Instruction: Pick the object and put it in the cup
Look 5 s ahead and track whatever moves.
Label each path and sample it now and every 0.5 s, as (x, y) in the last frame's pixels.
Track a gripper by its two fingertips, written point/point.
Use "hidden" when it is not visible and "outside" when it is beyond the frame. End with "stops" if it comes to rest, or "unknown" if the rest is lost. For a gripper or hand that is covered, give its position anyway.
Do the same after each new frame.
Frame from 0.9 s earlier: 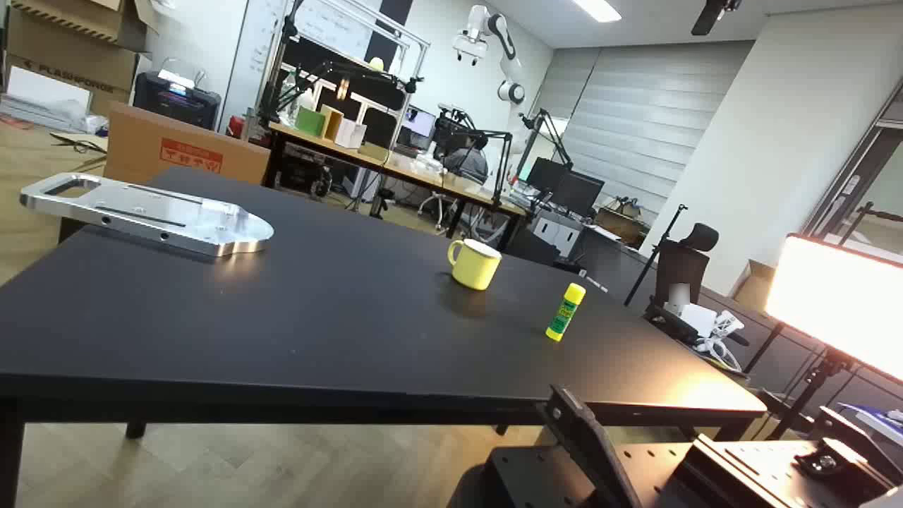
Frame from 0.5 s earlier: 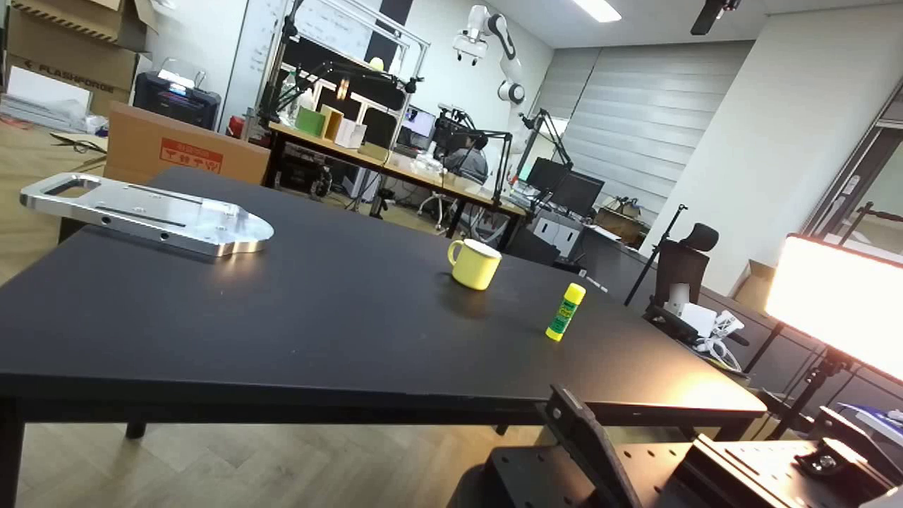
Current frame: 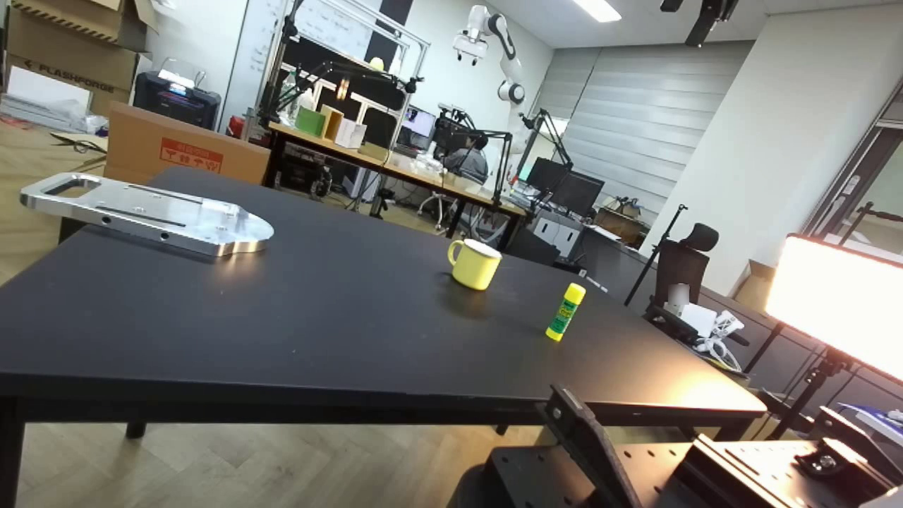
yellow and green glue stick: (566, 312) (566, 312) (566, 312) (566, 312) (566, 312) (566, 312) (566, 312) (566, 312) (566, 312) (567, 293) (578, 246)
black robot gripper: (667, 8)/(693, 44) (659, 91)/(691, 115) (635, 136)/(670, 158) (617, 170)/(653, 190) (610, 199)/(645, 219) (590, 253)/(626, 271) (563, 273)/(599, 291) (554, 294)/(586, 308) (557, 309)/(579, 317) (560, 291)/(576, 297) (573, 242)/(589, 249)

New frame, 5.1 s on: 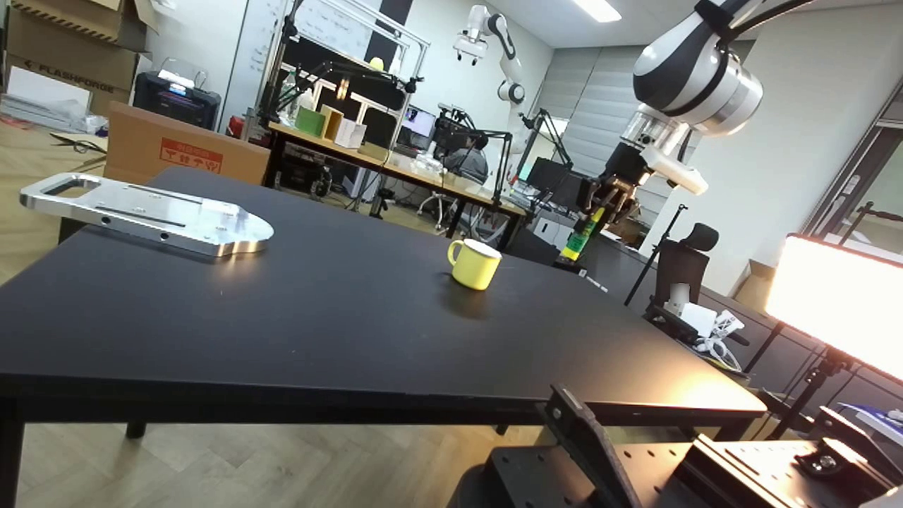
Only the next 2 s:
yellow and green glue stick: (583, 233) (584, 235) (552, 225) (502, 218) (483, 230)
black robot gripper: (578, 229)/(594, 236) (578, 231)/(594, 238) (546, 220)/(562, 226) (496, 215)/(511, 221) (478, 227)/(492, 232)

